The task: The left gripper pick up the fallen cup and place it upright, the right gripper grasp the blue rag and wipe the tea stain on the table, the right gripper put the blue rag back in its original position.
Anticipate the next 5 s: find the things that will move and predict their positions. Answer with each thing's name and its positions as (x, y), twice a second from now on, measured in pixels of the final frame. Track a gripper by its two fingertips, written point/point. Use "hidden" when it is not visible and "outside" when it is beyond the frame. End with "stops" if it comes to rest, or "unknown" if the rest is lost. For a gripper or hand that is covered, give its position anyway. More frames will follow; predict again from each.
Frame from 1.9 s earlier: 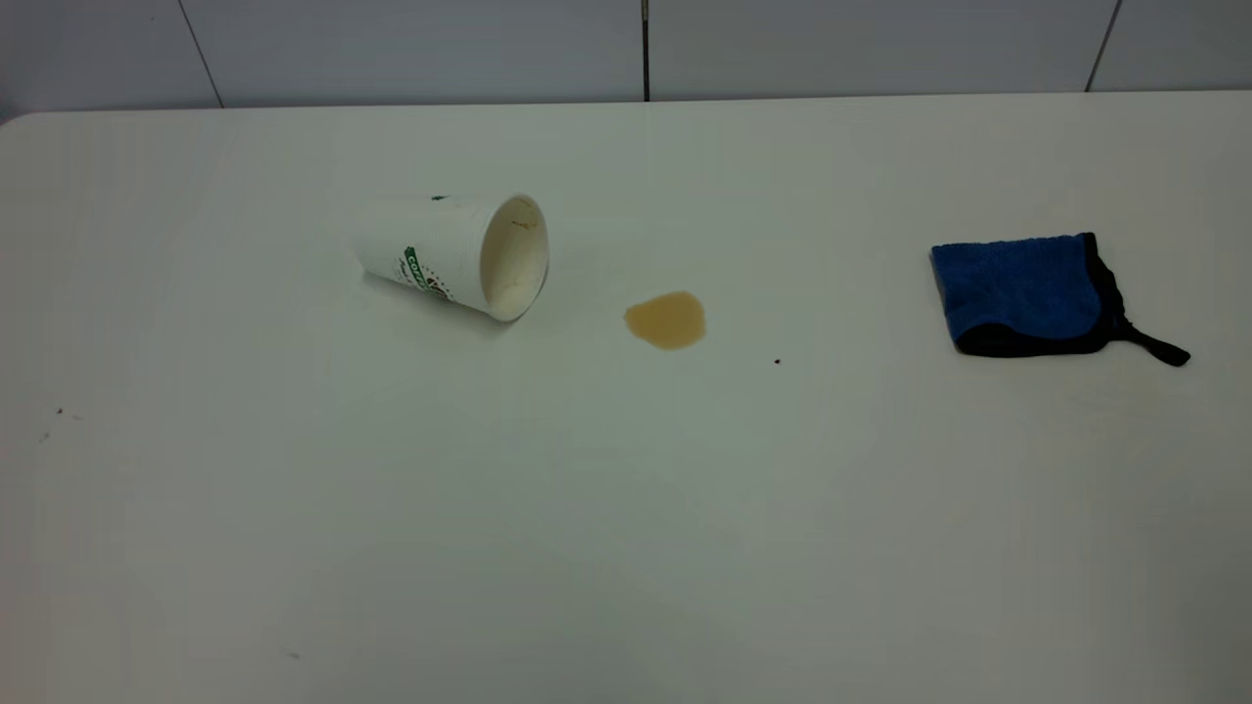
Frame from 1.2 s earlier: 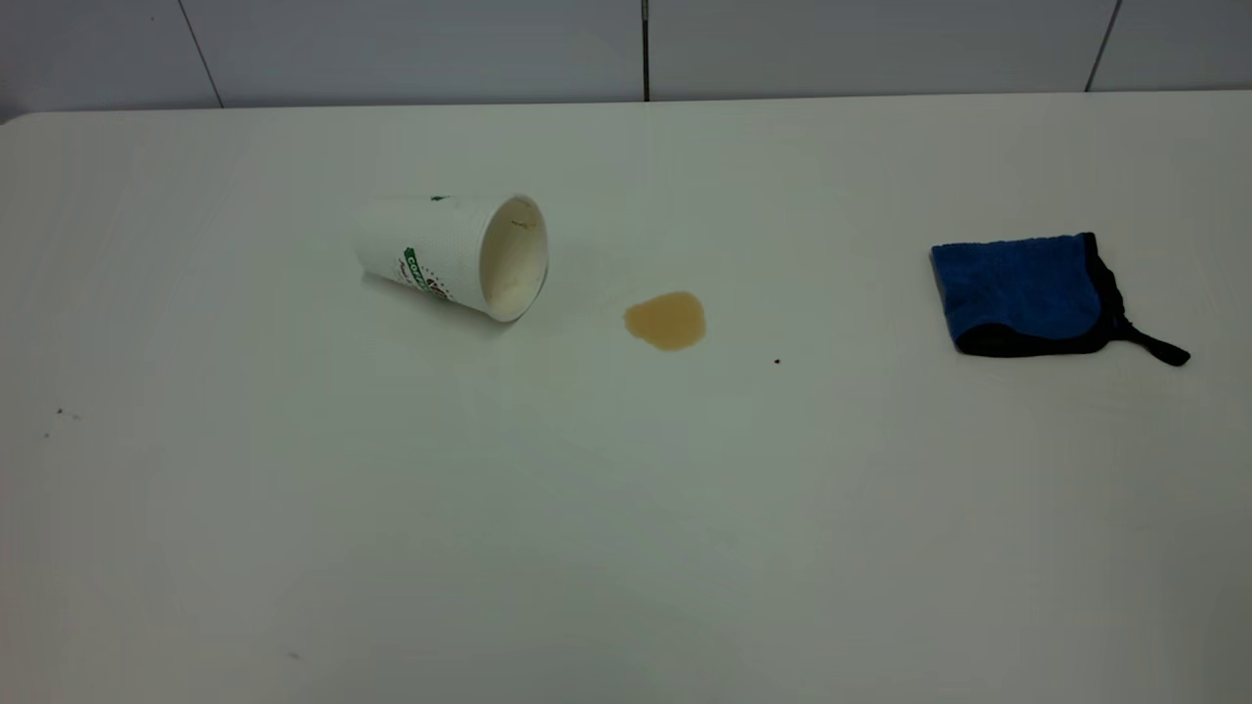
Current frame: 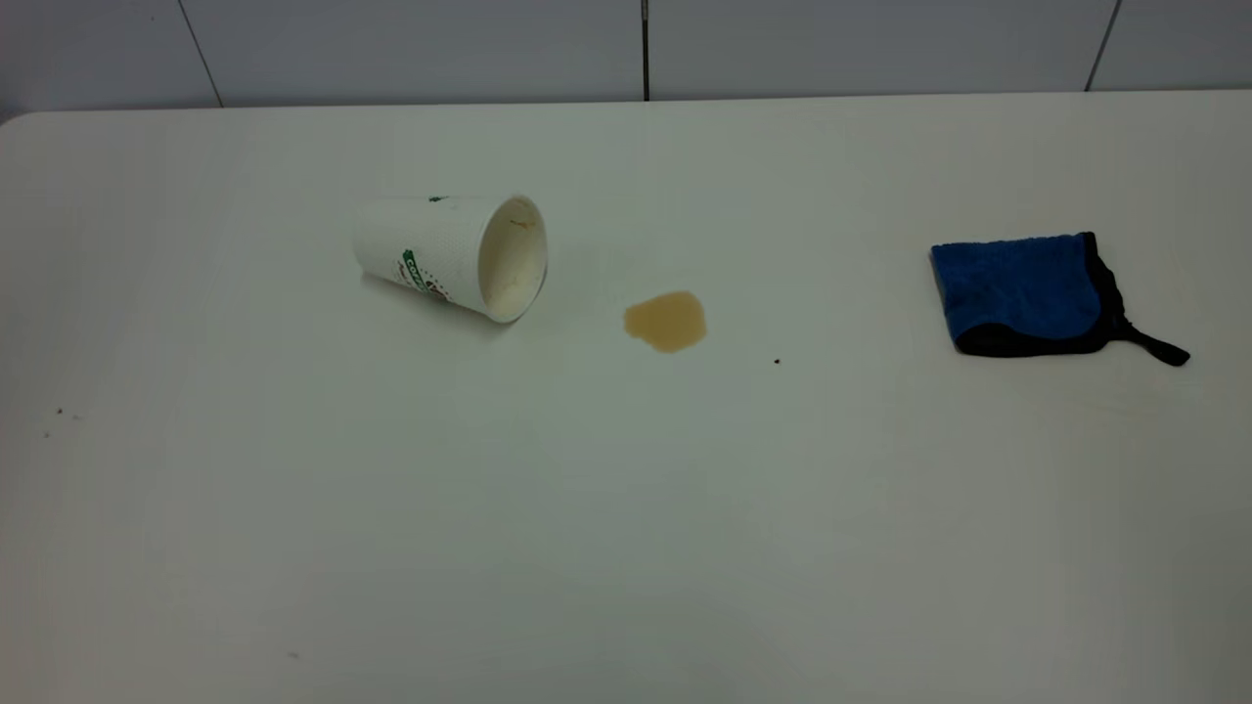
white paper cup: (456, 256) (456, 256) (456, 256) (456, 256) (446, 253) (430, 213) (418, 141) (410, 85) (424, 188) (428, 232) (428, 235)
robot's left gripper: outside outside outside/(333, 44) (455, 148)/(516, 201) (466, 204)/(514, 255) (424, 196)/(432, 205) (410, 13)/(411, 13) outside (373, 155)/(374, 155) (381, 184)/(384, 184) (373, 188)/(396, 188)

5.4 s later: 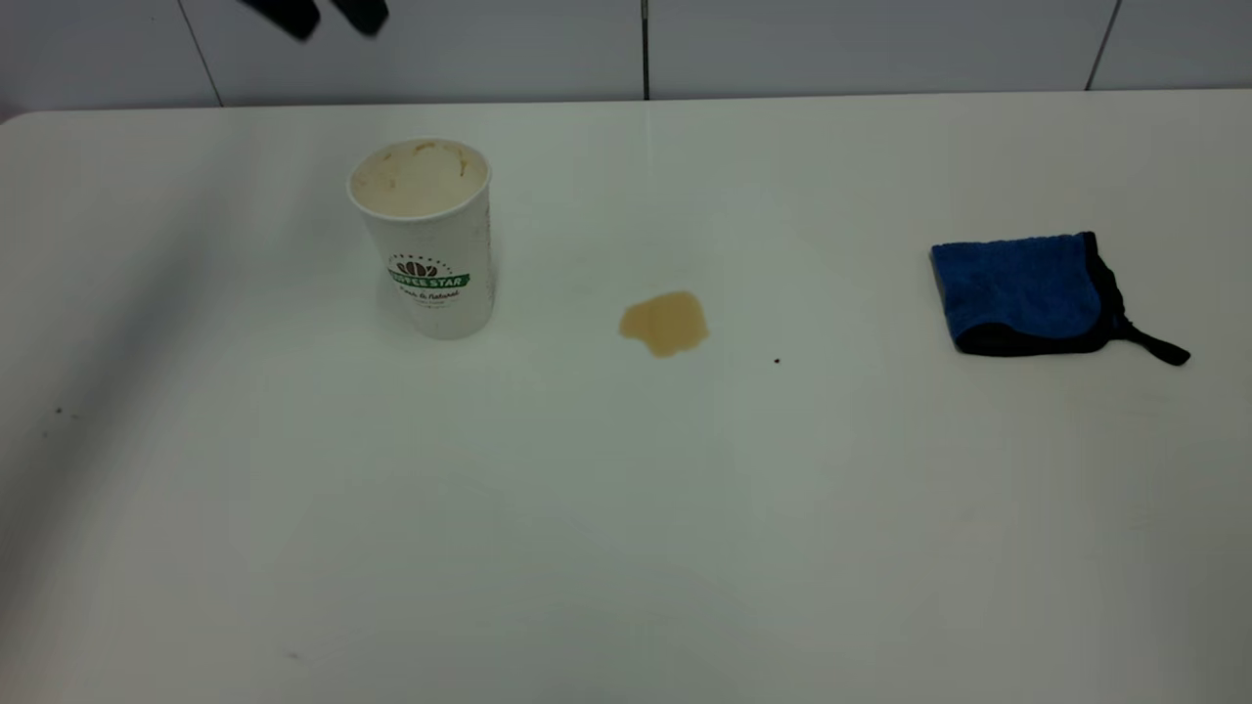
robot's left gripper: (308, 14)/(375, 9) outside outside outside outside outside outside stops

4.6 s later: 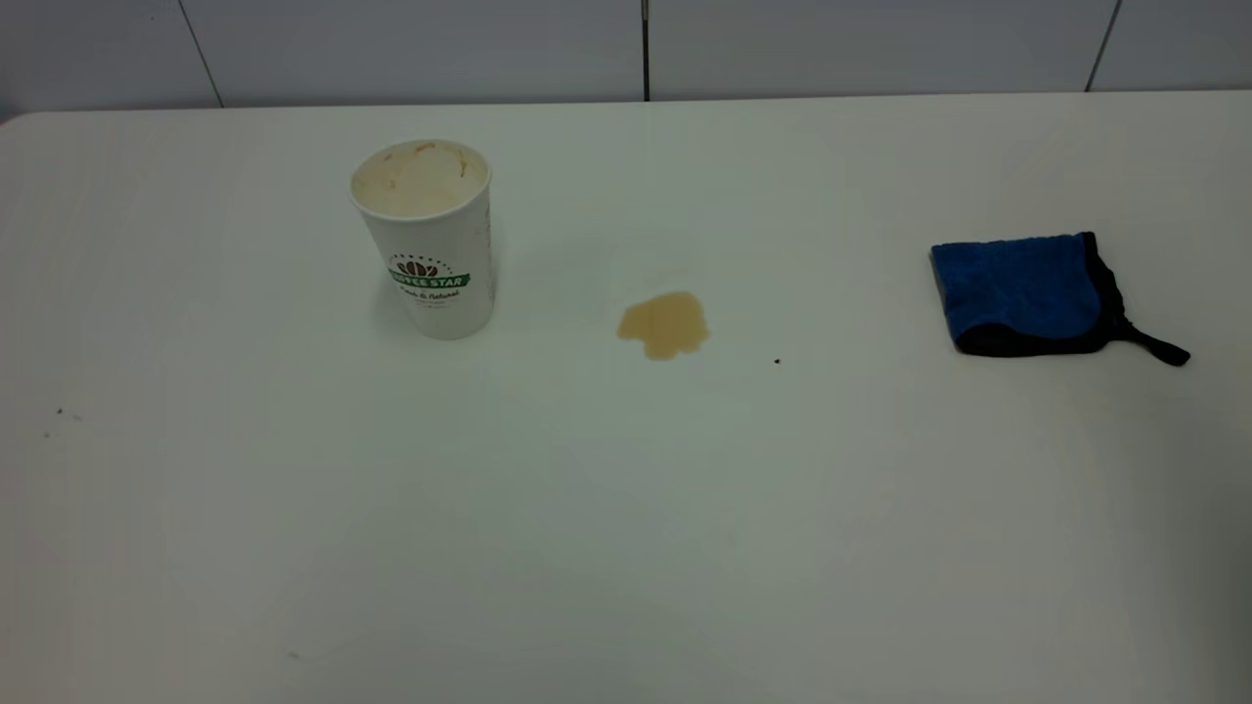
blue rag with black trim: (1033, 297) (1033, 297) (1033, 297) (1033, 297) (1033, 297) (918, 335) (781, 380) (686, 405) (698, 379) (711, 353) (713, 309)
robot's right gripper: outside outside (1092, 175)/(1197, 158) (1000, 248)/(1081, 230) (985, 286)/(1058, 268) (1001, 284)/(1009, 282) (808, 344)/(814, 341) (629, 369)/(637, 364) (658, 319)/(668, 315) (714, 320)/(727, 319) (689, 276)/(705, 276)

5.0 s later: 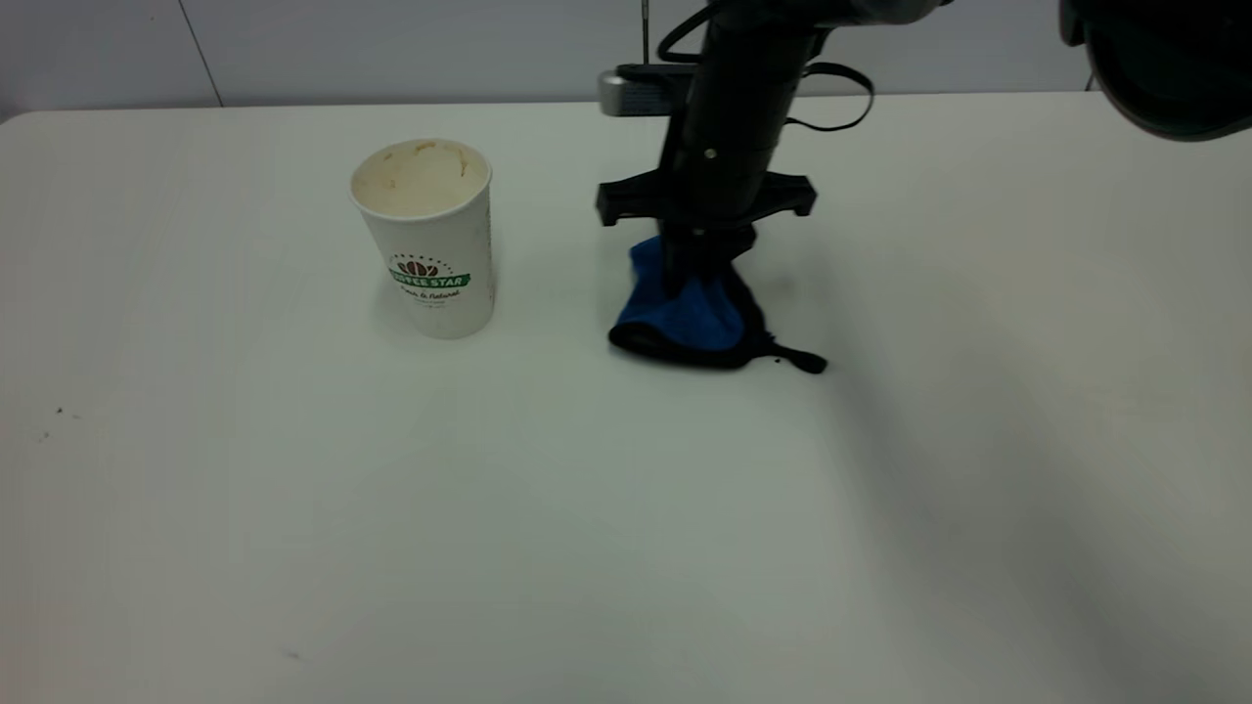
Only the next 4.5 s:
blue rag with black trim: (694, 311) (926, 290) (1015, 289) stops
robot's right gripper: (672, 281)/(688, 280) (903, 263)/(924, 263) (963, 266)/(1045, 271) (942, 43)/(1036, 54) outside outside outside outside outside outside

